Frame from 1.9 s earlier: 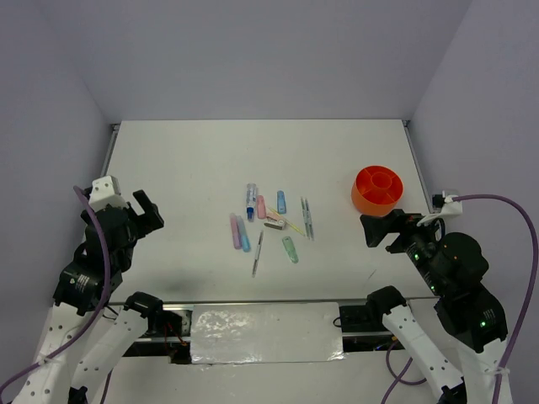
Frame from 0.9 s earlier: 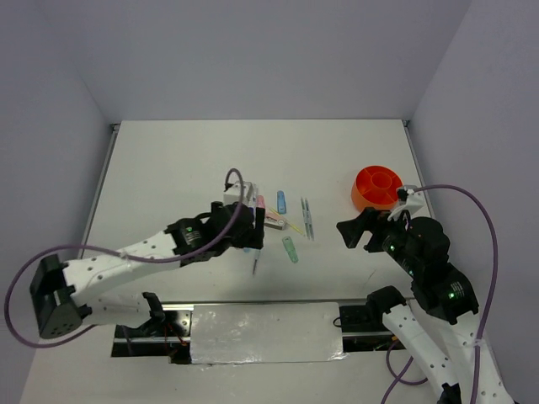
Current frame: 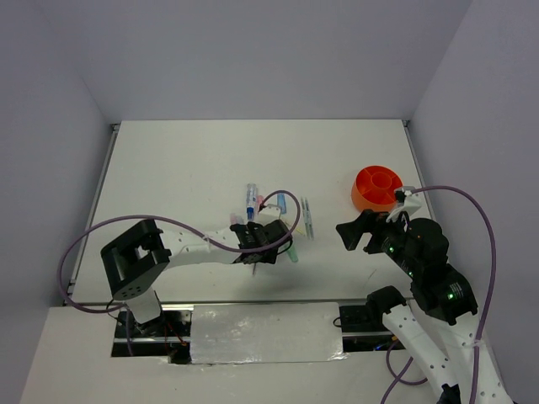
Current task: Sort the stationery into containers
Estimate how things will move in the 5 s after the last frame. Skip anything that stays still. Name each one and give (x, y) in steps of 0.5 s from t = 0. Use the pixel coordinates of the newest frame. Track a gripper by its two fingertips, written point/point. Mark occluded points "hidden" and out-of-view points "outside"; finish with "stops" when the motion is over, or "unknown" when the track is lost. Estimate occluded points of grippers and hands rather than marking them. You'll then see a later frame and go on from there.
grey and white pen: (258, 253) (260, 253) hidden hidden hidden (314, 211) hidden hidden hidden (379, 173) (381, 173)
robot's left gripper: (254, 249)/(271, 253) (257, 255)/(264, 256) (265, 271)/(265, 271) (284, 263)/(284, 263) (290, 261)/(290, 261) (266, 253)/(296, 263) (239, 266)/(268, 279) (241, 267)/(269, 281) (247, 250)/(277, 261) (269, 220)/(298, 226) (291, 215)/(313, 210)
robot's right gripper: (337, 223)/(363, 222) (336, 223)/(362, 222) (320, 227)/(343, 229) (302, 233)/(318, 238) (288, 245)/(291, 246) (316, 196)/(318, 197) (385, 149)/(387, 151) (395, 147)/(398, 149) (392, 156)/(411, 170) (387, 146)/(411, 163) (365, 188)/(388, 200)

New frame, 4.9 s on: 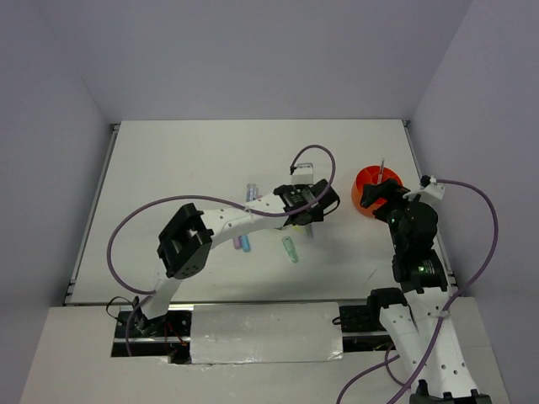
yellow pen: (286, 221) hidden hidden hidden hidden (312, 205) (316, 228) (325, 216) (371, 177) hidden hidden
robot's left gripper: (290, 213)/(313, 212) (286, 221)/(304, 212) (283, 225)/(297, 217) (285, 223)/(289, 221) (284, 224)/(287, 222) (306, 211)/(310, 211) (315, 229)/(318, 231) (290, 215)/(314, 226) (269, 227)/(295, 238) (274, 231)/(299, 244) (285, 223)/(311, 234)
robot's right gripper: (366, 183)/(389, 195) (361, 192)/(384, 202) (355, 195)/(378, 203) (351, 197)/(374, 205) (351, 197)/(373, 205) (333, 196)/(352, 199) (308, 204)/(320, 204) (321, 191)/(323, 191) (394, 146)/(397, 148) (410, 146)/(412, 148) (392, 143)/(414, 157)

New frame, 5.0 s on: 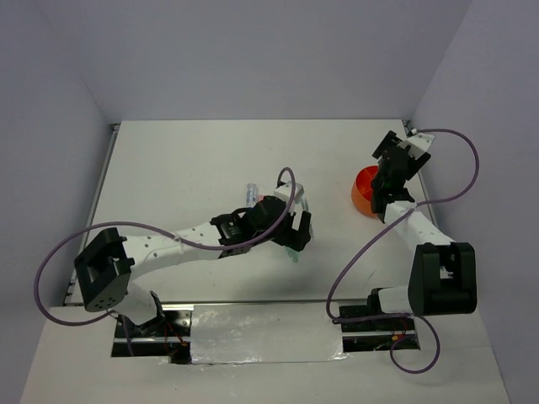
green pen: (305, 217) (305, 217) (305, 217) (303, 217) (295, 218) (287, 220) (302, 204) (315, 193) hidden hidden hidden
blue correction tape: hidden (289, 195) (289, 195) (289, 195) (286, 194) (276, 192) hidden (276, 192) (276, 192) hidden (276, 192)
robot's left gripper: (284, 225)/(309, 236) (290, 217)/(314, 220) (288, 216)/(308, 218) (287, 215)/(306, 217) (294, 216)/(296, 217) (285, 218)/(288, 219) (298, 215)/(301, 216) (281, 208)/(306, 215) (262, 219)/(289, 225) (271, 213)/(298, 219) (290, 216)/(315, 220)
robot's right gripper: (392, 143)/(414, 157) (377, 126)/(403, 142) (352, 176)/(378, 186) (345, 181)/(370, 189) (338, 186)/(362, 193) (313, 195)/(334, 200) (294, 197)/(304, 199) (321, 171)/(324, 171) (404, 143)/(407, 145) (395, 145)/(411, 155) (376, 142)/(398, 156)

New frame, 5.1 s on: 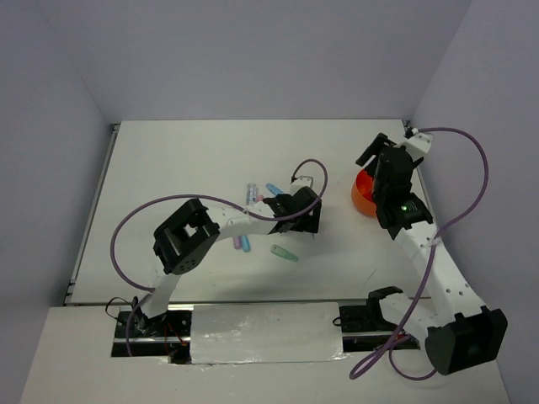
blue pen: (310, 219) (310, 219) (306, 219) (297, 228) (305, 224) (344, 193) hidden hidden hidden (383, 173) (383, 173)
robot's left gripper: (289, 221)/(314, 225) (298, 217)/(320, 219) (304, 221)/(304, 221) (300, 225)/(300, 225) (308, 223)/(308, 223) (280, 210)/(306, 216) (240, 216)/(268, 220) (228, 226)/(257, 230) (221, 230)/(249, 233) (202, 234)/(232, 232) (199, 236)/(229, 235)
robot's right gripper: (369, 147)/(392, 160) (362, 172)/(384, 183) (354, 175)/(377, 184) (323, 190)/(345, 200) (312, 202)/(315, 203) (340, 165)/(342, 165) (411, 150)/(413, 152) (409, 151)/(411, 153) (385, 142)/(407, 157) (285, 189)/(312, 182) (268, 250)/(288, 236)

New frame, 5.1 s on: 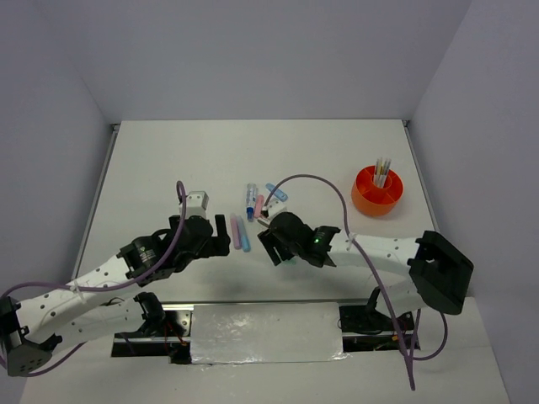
green correction tape: (283, 255) hidden hidden hidden (360, 173) (359, 177) hidden hidden hidden hidden hidden
blue correction tape: (276, 192) (276, 192) (276, 192) (276, 192) (276, 192) (276, 192) (276, 192) (276, 192) (276, 192) (276, 192) (288, 187)
robot's left gripper: (199, 238)/(229, 238) (194, 240)/(224, 241) (182, 229)/(213, 233) (183, 231)/(213, 236) (184, 230)/(214, 236) (186, 230)/(215, 236) (186, 231)/(215, 237) (186, 231)/(215, 237) (178, 231)/(209, 234) stops
robot's right gripper: (271, 252)/(288, 240) (270, 254)/(275, 250) (275, 233)/(282, 229) (352, 166)/(360, 167) (362, 165)/(370, 165) (360, 171)/(367, 171) (360, 172)/(370, 172) (355, 173)/(370, 173) (289, 175)/(307, 171) (270, 192)/(283, 185) (274, 193)/(281, 190)

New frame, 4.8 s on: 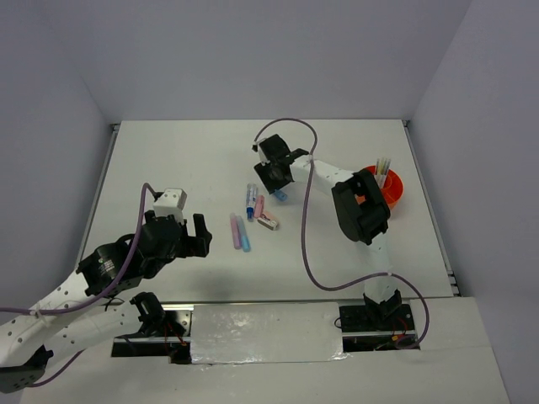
blue correction tape: (276, 192) (303, 180) (335, 170) (357, 178) (365, 182) (362, 183) hidden (360, 183) stops
robot's right gripper: (271, 190)/(282, 184) (284, 198)/(290, 196) (339, 160)/(347, 161) (365, 173)/(372, 175) (367, 175)/(374, 177) (361, 176)/(376, 179) (305, 169)/(325, 166) (265, 195)/(282, 194) (260, 196)/(275, 196) (259, 199)/(273, 199) (264, 203)/(272, 203)

